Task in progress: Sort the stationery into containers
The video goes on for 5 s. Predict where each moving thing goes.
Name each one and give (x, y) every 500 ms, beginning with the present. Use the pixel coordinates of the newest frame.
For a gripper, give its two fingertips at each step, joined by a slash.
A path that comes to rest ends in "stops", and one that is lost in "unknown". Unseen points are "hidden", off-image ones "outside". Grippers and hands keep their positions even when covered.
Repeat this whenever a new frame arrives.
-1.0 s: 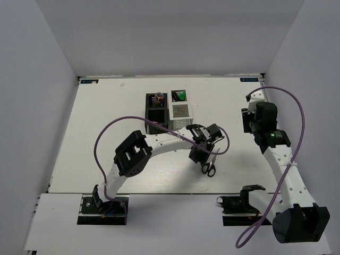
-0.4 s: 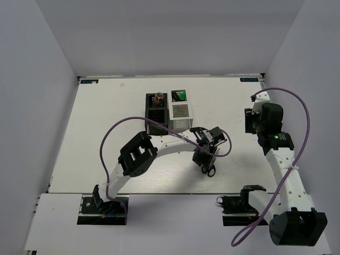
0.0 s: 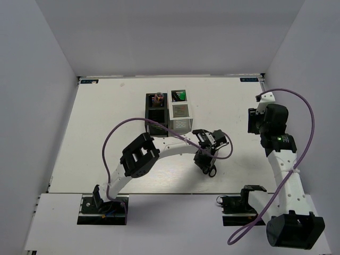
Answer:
black-handled scissors: (210, 164) (209, 168) (208, 169) (189, 146) hidden (176, 96) (172, 97) (168, 101) (169, 104) hidden hidden
robot's left gripper: (203, 168)/(205, 169) (198, 172)/(201, 173) (196, 174)/(197, 174) (174, 166)/(174, 167) (167, 111)/(167, 111) (174, 89)/(174, 89) (171, 84)/(171, 84) (166, 90)/(166, 90) (165, 96)/(165, 96) (172, 94)/(172, 94) (172, 94)/(172, 94)
robot's right gripper: (250, 123)/(260, 122) (251, 123)/(261, 122) (251, 122)/(262, 122) (249, 122)/(261, 121) (246, 123)/(258, 122) (244, 124)/(256, 123) stops

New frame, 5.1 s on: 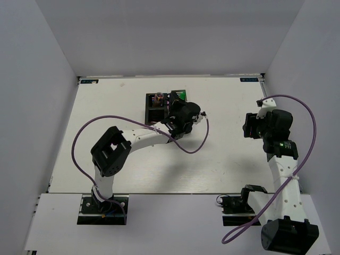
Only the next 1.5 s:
robot's left gripper: (172, 94)/(172, 94) (171, 98)/(171, 98) (174, 93)/(171, 99) (179, 89)/(175, 97)

